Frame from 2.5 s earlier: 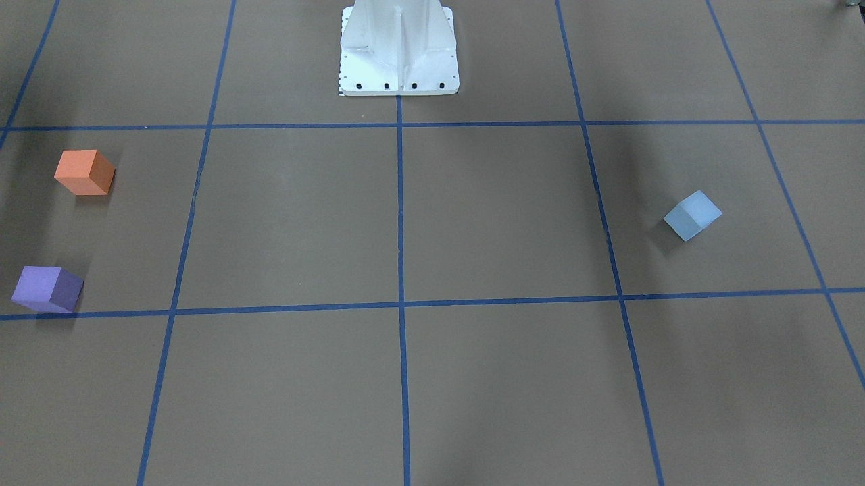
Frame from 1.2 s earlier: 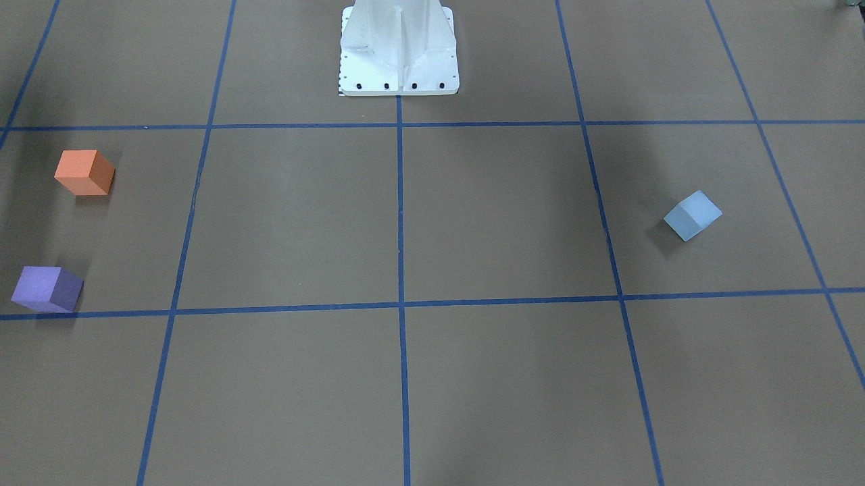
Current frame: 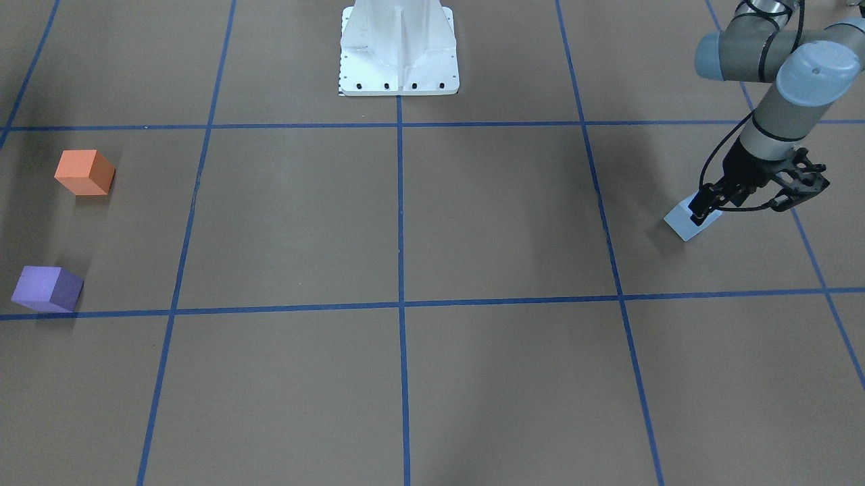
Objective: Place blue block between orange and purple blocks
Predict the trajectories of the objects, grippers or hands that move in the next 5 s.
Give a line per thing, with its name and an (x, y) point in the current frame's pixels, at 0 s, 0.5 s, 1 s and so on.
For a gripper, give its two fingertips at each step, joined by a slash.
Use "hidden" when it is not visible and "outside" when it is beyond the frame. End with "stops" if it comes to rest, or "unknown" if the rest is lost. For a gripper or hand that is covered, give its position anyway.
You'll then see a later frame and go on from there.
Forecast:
light blue block: (693, 216) (693, 216) (693, 216) (692, 215) (691, 215) (610, 211) (516, 208) (439, 212) (405, 219) (401, 224) (399, 226)
robot's left gripper: (731, 206)/(693, 223) (726, 204)/(689, 220) (717, 204)/(679, 220) (709, 206)/(673, 220) (696, 210)/(674, 218) (663, 213)/(640, 218) (540, 202)/(512, 206) (439, 205)/(411, 207) (414, 216)/(388, 217) (412, 220)/(385, 219) (422, 219)/(375, 217)

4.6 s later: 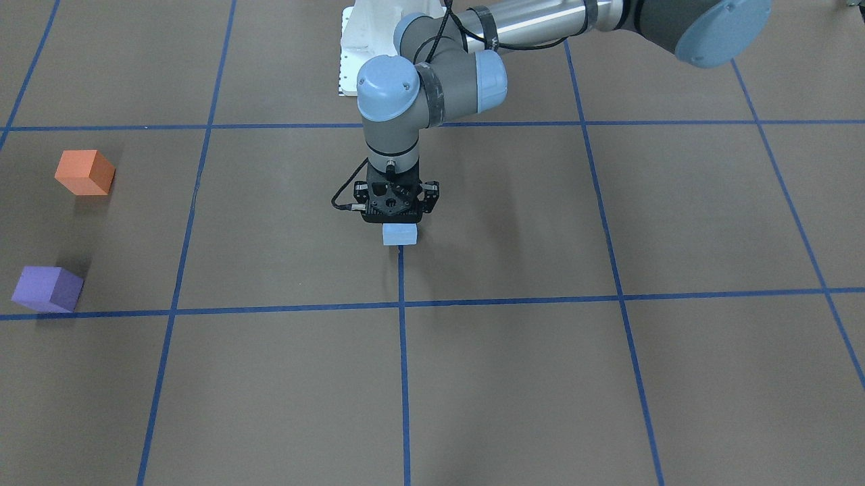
light blue block: (400, 224) (399, 227) (399, 227) (399, 227) (399, 227) (399, 227) (399, 227) (395, 223) (390, 218) (384, 213) (237, 184)
robot's left gripper: (413, 221)/(384, 219) (422, 219)/(374, 216) (464, 212)/(409, 212) (599, 195)/(544, 197) (740, 189)/(682, 192) (819, 194)/(757, 198) (831, 203)/(768, 206) (831, 210)/(769, 212) (846, 212)/(784, 217) outside/(831, 224) outside
robot's right gripper: outside outside (145, 82)/(69, 93) (329, 106)/(259, 112) (426, 164)/(368, 167) (436, 204)/(385, 202) (426, 220)/(378, 219) (422, 225)/(377, 223) (416, 227)/(388, 227) (407, 215)/(377, 215) (295, 174)/(256, 175)

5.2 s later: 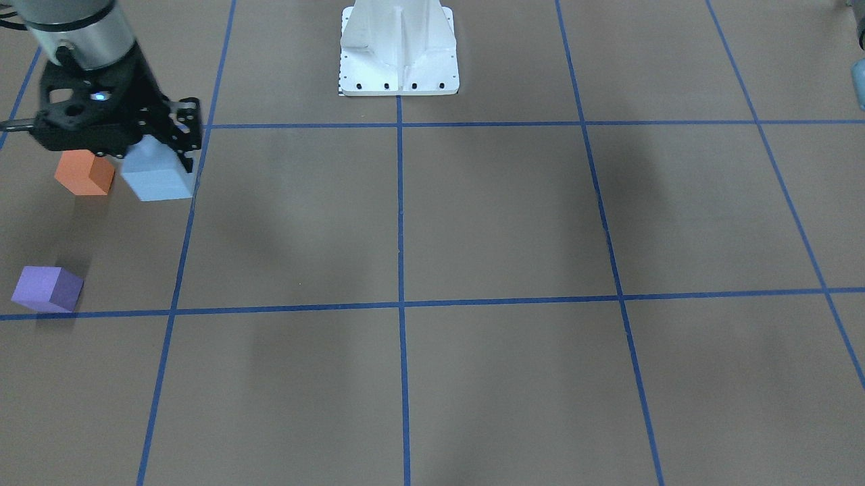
light blue block: (158, 169) (62, 193) (22, 214) (22, 228) (40, 227) (58, 226) (72, 225) stops
robot's right gripper: (198, 170)/(155, 174) (66, 185)/(20, 192) (41, 214)/(2, 219) (44, 230)/(10, 231) (75, 233)/(43, 235) (89, 229)/(57, 231) (96, 227)/(65, 227) (94, 226)/(63, 227) (99, 225)/(48, 226) (91, 224)/(38, 226) outside

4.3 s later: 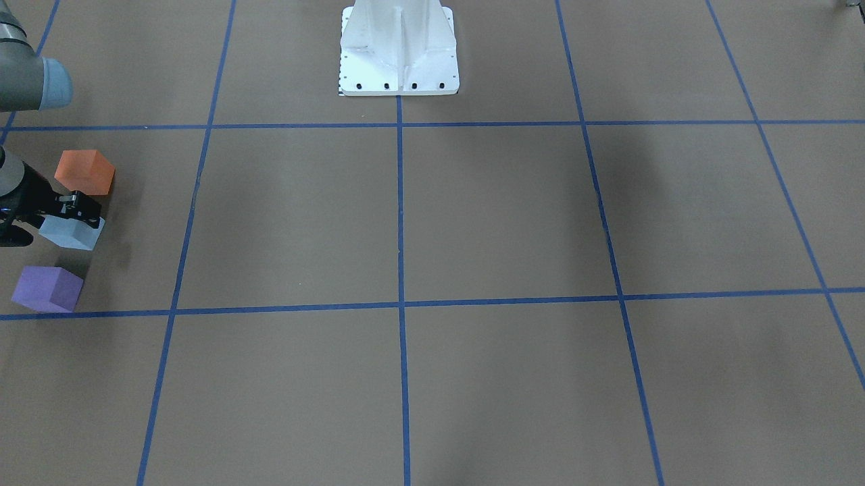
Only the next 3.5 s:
robot's right gripper: (99, 225)/(48, 226) (37, 224)/outside outside outside outside outside outside outside

